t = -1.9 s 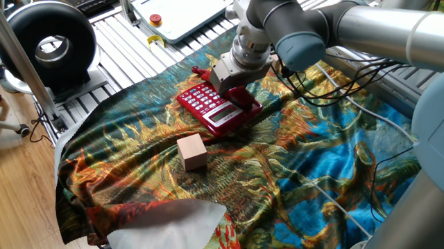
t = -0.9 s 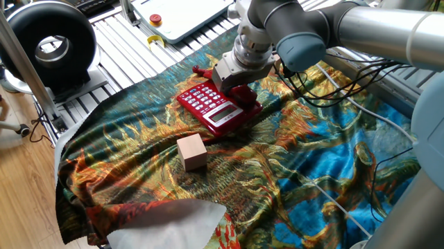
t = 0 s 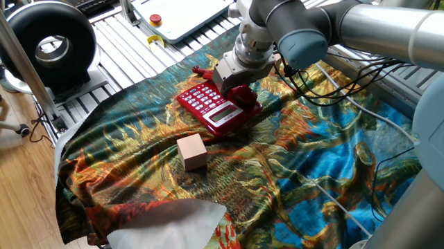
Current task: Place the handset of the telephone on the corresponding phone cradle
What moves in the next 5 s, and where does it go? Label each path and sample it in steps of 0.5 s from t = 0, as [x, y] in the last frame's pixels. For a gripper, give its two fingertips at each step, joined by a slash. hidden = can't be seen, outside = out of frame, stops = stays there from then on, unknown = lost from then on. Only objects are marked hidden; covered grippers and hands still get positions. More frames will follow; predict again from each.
gripper: [224, 93]/[245, 87] [220, 94]/[247, 86] [223, 91]/[243, 85] [219, 92]/[240, 87] [227, 90]/[234, 89] [233, 91]/[240, 90] [236, 91]/[238, 90] [235, 92]/[238, 92] stops

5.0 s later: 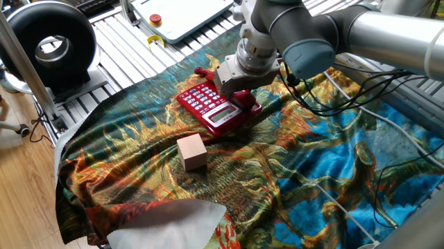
gripper: [237, 94]/[239, 94] [236, 95]/[238, 95] [236, 95]/[239, 95] [237, 95]/[240, 94] [228, 96]/[242, 93] [228, 95]/[242, 92] [230, 96]/[244, 92] [237, 102]/[251, 98] [239, 102]/[248, 99] stops

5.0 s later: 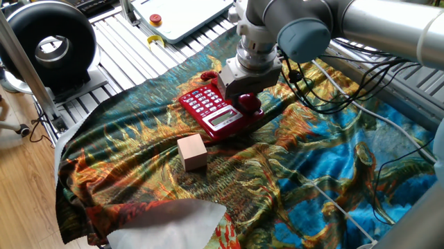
gripper: [241, 102]/[248, 100] [234, 101]/[249, 97] [228, 100]/[249, 93] [227, 99]/[248, 92] [229, 97]/[243, 93] [232, 96]/[240, 94] [230, 97]/[244, 93] [225, 98]/[247, 92] [225, 97]/[246, 91] [225, 96]/[246, 89] [225, 93]/[246, 87]

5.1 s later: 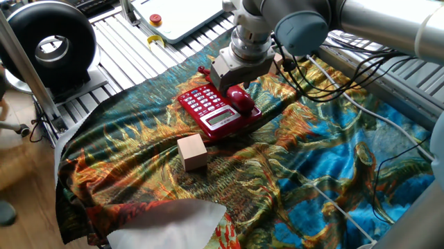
gripper: [225, 93]/[246, 86] [221, 93]/[241, 84] [223, 89]/[236, 83] [219, 86]/[238, 79] [215, 91]/[240, 81] [221, 93]/[240, 86] [234, 95]/[239, 93] [239, 97]/[241, 97] [239, 95]/[241, 95] [238, 97]/[240, 96] [242, 99]/[244, 99]

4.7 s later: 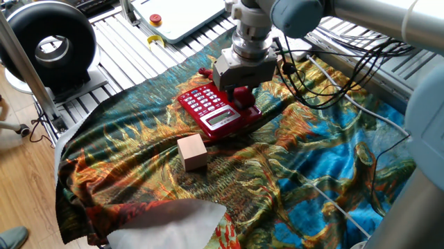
red telephone handset: [233, 86] [236, 90] [239, 93] stops
gripper: [239, 98]/[241, 97] [242, 100]/[245, 100] [243, 103]/[246, 102] [245, 104]/[247, 104] [246, 104]/[248, 103] [246, 104]/[248, 104] [244, 105]/[247, 104] [242, 105]/[248, 103] [242, 105]/[255, 100] stops

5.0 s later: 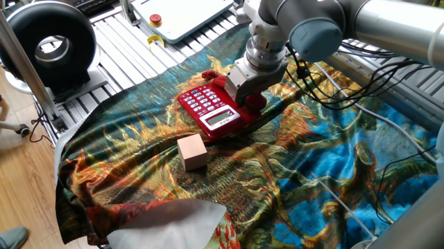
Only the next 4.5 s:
gripper: [242, 103]/[255, 97] [240, 101]/[253, 96] [238, 101]/[252, 97] [232, 103]/[253, 96] [231, 103]/[252, 96] [236, 97]/[250, 92] [237, 86]/[251, 81] [246, 68]/[248, 68] [247, 58]/[249, 57] [248, 54]/[250, 53]

